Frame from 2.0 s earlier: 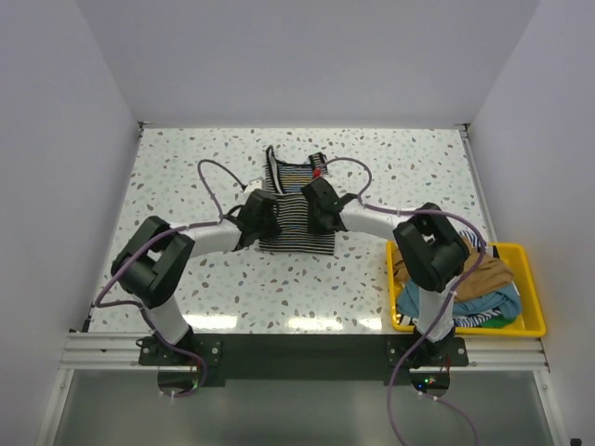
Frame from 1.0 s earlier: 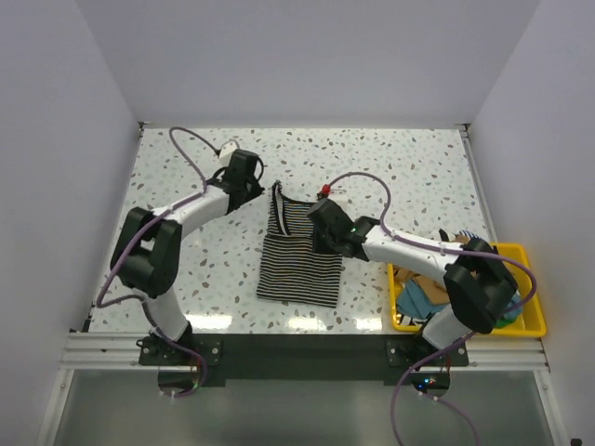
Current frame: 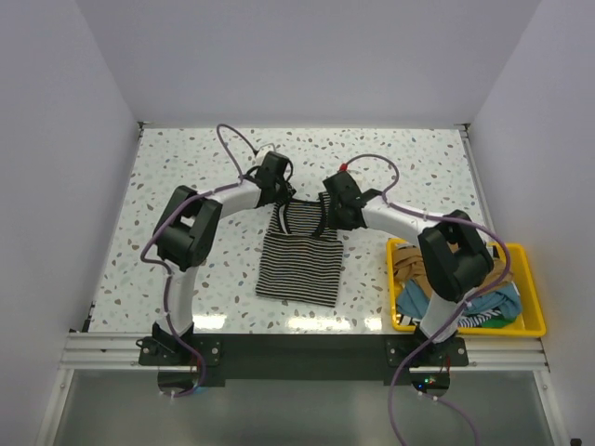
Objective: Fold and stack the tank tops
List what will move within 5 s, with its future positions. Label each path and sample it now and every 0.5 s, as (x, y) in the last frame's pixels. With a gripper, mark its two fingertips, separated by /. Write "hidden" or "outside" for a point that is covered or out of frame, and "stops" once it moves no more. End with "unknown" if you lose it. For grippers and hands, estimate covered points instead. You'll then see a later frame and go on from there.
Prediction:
black-and-white thin-striped tank top: (300, 252) (304, 232) (307, 226) (307, 226) (307, 226) (305, 226) (305, 234) (302, 258) (296, 249) (290, 224) (289, 224)
robot's left gripper: (283, 194)/(284, 194) (276, 183)/(279, 181) (257, 166)/(268, 161) (264, 238)/(279, 234) (267, 274)/(281, 268) (274, 277)/(282, 273) (277, 276)/(277, 276) (269, 309)/(269, 309) (270, 244)/(270, 244) (252, 190)/(263, 182) (262, 214)/(269, 209)
robot's right gripper: (331, 225)/(337, 226) (322, 204)/(326, 205) (323, 199)/(331, 200) (347, 224)/(363, 227) (347, 265)/(363, 269) (339, 263)/(348, 266) (342, 272)/(342, 272) (336, 305)/(336, 305) (327, 247)/(327, 247) (321, 192)/(341, 198) (311, 219)/(321, 219)

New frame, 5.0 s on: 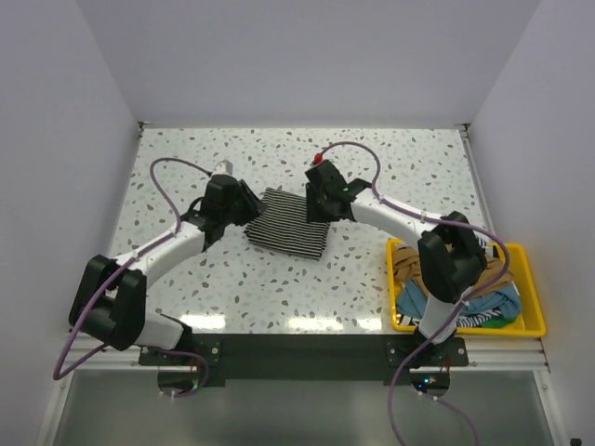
black-and-white thin-striped tank top: (290, 224) (271, 229) (261, 233) (264, 235) (232, 235) (201, 226) (192, 212) (182, 196) (172, 180) stops
robot's left gripper: (258, 210)/(266, 206) (267, 224)/(273, 220) (244, 185)/(252, 179) (254, 256)/(261, 252) (230, 213)/(241, 206) (205, 254)/(222, 239) (205, 262)/(218, 241) (184, 244)/(196, 229) (171, 204)/(185, 196) (164, 192)/(176, 182) (169, 201)/(174, 194)
robot's right gripper: (311, 217)/(322, 217) (299, 253)/(305, 252) (269, 247)/(286, 244) (294, 237)/(305, 233) (256, 256)/(264, 256) (227, 233)/(240, 236) (266, 222)/(280, 224) (287, 238)/(300, 239) stops

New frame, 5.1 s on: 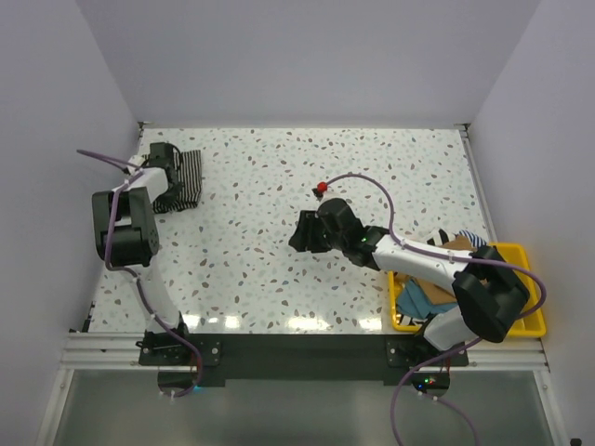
black-and-white thin-striped tank top: (172, 181) (165, 164) (161, 154) stops
brown tank top: (453, 270) (453, 270) (453, 270) (453, 270) (453, 270) (453, 270) (434, 253) (371, 192) (320, 197) (321, 214) (330, 210)
robot's left gripper: (168, 203)/(173, 196) (161, 185)/(166, 179) (158, 173)/(168, 161) (184, 136)/(201, 122) (287, 221)/(307, 221) (292, 240)/(311, 244) (289, 239)/(309, 244) (254, 197)/(277, 197) (241, 185)/(266, 183) (255, 222)/(274, 221) (275, 258)/(291, 261)
robot's right gripper: (290, 242)/(303, 241) (295, 245)/(307, 243) (301, 246)/(315, 244) (332, 226)/(354, 228) (423, 232)/(450, 250) (437, 251)/(454, 264) (445, 247)/(445, 247) (385, 140)/(385, 140) (335, 142)/(335, 142) (337, 189)/(358, 194) (325, 254)/(338, 257)

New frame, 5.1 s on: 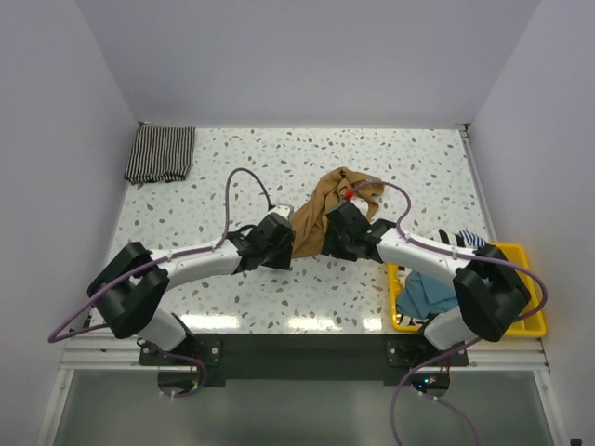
brown tank top: (331, 209) (331, 209) (332, 210) (325, 214) (312, 222) (311, 222) (311, 219) (317, 195) (309, 183) (293, 174) (294, 188)
robot's left gripper: (274, 257)/(290, 260) (281, 249)/(294, 252) (286, 250)/(289, 251) (253, 219)/(253, 219) (239, 247)/(239, 247) (244, 244)/(244, 244) (243, 233)/(243, 233) (227, 159)/(227, 159) (213, 106)/(213, 106) (212, 48)/(212, 48) (207, 152)/(207, 152)
robot's right gripper: (323, 251)/(336, 253) (317, 245)/(326, 247) (325, 243)/(325, 243) (359, 233)/(359, 233) (353, 236)/(363, 239) (345, 270)/(355, 272) (352, 260)/(352, 260) (419, 147)/(419, 147) (427, 113)/(427, 113) (374, 64)/(374, 64) (366, 170)/(366, 170)

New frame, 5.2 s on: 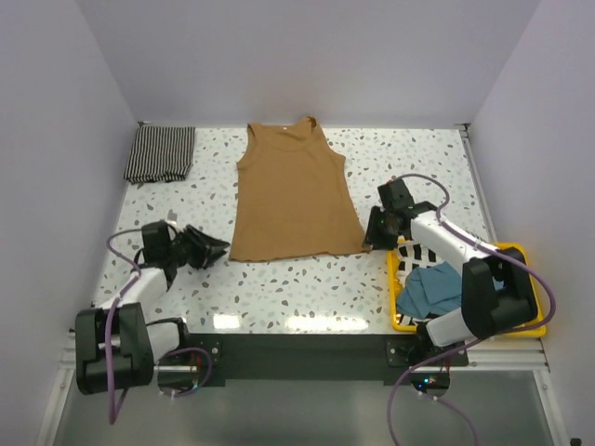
brown tank top: (295, 195) (295, 195) (295, 195) (295, 195) (295, 195) (297, 207) (298, 214) (298, 216) (285, 220) (276, 222) (277, 222)
robot's left gripper: (224, 250)/(228, 243) (208, 220)/(215, 211) (183, 159)/(193, 151) (184, 157)/(193, 148) (186, 160)/(195, 151) (208, 198)/(215, 191) (228, 219)/(235, 213) (230, 208)/(235, 203) (217, 204)/(217, 204) (203, 191)/(204, 191) (219, 187)/(220, 187)
robot's right gripper: (363, 244)/(371, 247) (335, 242)/(349, 244) (241, 239)/(250, 238) (235, 249)/(243, 248) (229, 256)/(237, 254) (256, 281)/(256, 281) (269, 296)/(269, 296) (264, 297)/(264, 297) (242, 300)/(242, 300) (229, 297)/(229, 297) (255, 287)/(255, 287)

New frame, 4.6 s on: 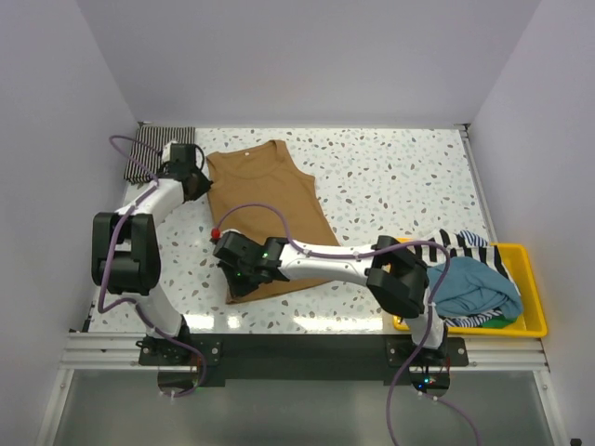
robot's left gripper: (206, 189)/(206, 189) (223, 186)/(224, 185) (243, 187)/(243, 186) (247, 193)/(248, 193) (249, 193)/(249, 192) (251, 192)/(251, 191) (256, 190)/(257, 189) (252, 195)/(263, 192) (251, 183)/(264, 179) (250, 198)/(251, 198) (257, 177)/(269, 174)
robot's right gripper: (234, 295)/(234, 295) (259, 287)/(259, 287) (281, 288)/(281, 288) (286, 291)/(286, 291) (291, 289)/(291, 289) (290, 291)/(290, 291) (289, 292)/(289, 292) (292, 292)/(299, 290) (285, 281)/(289, 280) (278, 294)/(280, 293) (237, 290)/(244, 286)

